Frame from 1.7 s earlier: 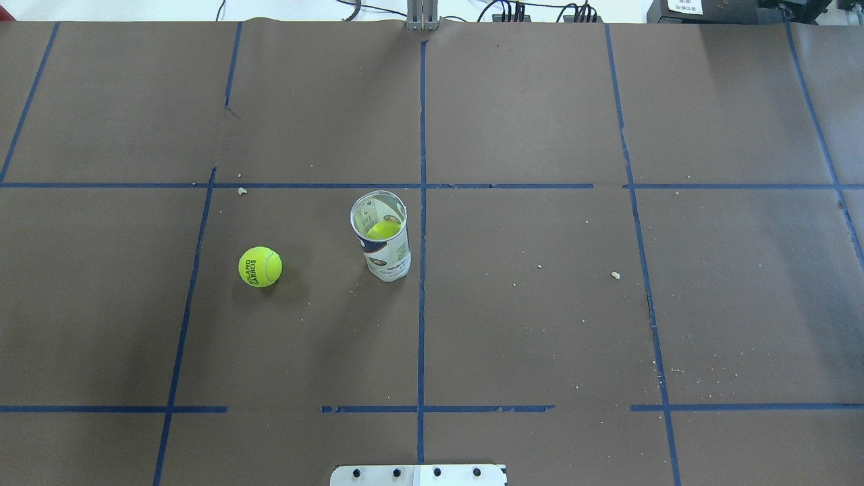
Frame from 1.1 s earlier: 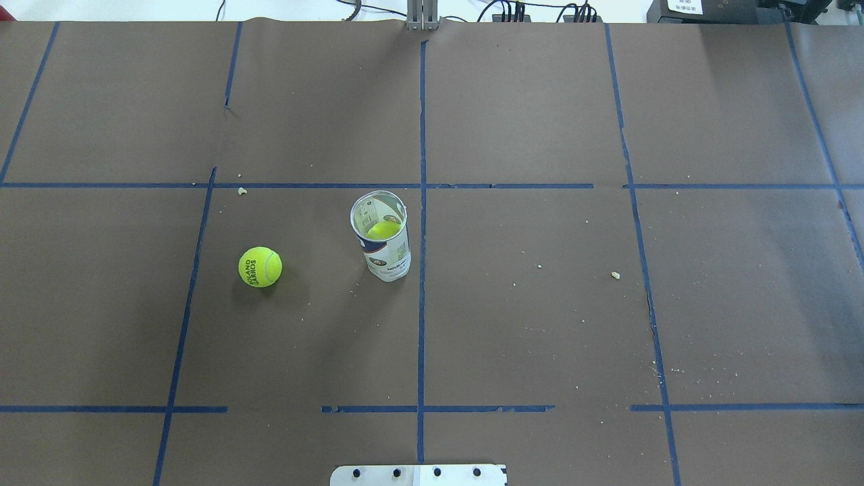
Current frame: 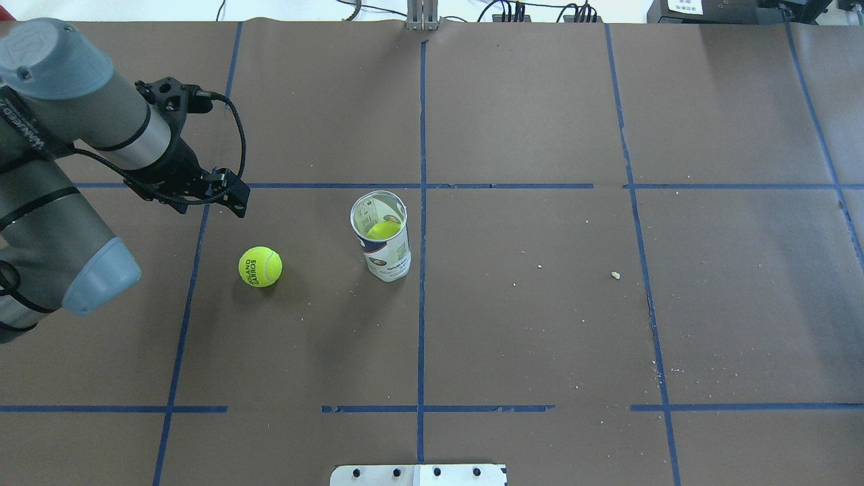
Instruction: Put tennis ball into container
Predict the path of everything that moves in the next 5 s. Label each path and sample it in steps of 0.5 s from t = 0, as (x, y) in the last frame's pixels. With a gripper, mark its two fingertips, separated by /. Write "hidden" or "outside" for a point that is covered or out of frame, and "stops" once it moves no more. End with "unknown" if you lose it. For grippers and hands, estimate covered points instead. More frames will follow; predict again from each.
yellow tennis ball: (261, 267) (261, 267) (261, 267) (261, 267) (261, 267) (262, 267) (279, 232) (297, 196) (331, 196) (369, 208) (369, 213)
robot's left gripper: (184, 206)/(238, 211) (210, 237)/(261, 240) (225, 261)/(275, 264) (228, 262)/(276, 265) (233, 263)/(276, 266) (238, 256)/(269, 258) (201, 207)/(239, 206) (249, 183)/(292, 178) (330, 199)/(371, 191) (347, 212)/(386, 204) (333, 217)/(397, 204)

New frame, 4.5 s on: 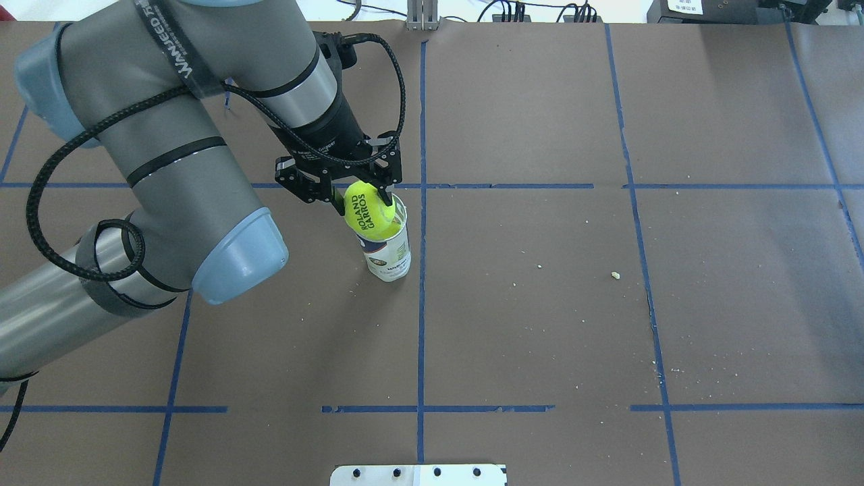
yellow tennis ball: (369, 208) (369, 213) (373, 218) (378, 224) stops
robot's left gripper: (347, 212)/(386, 204) (334, 216)/(396, 204) (327, 221)/(392, 208) (242, 195)/(305, 186) (91, 146)/(151, 151) outside outside outside outside stops

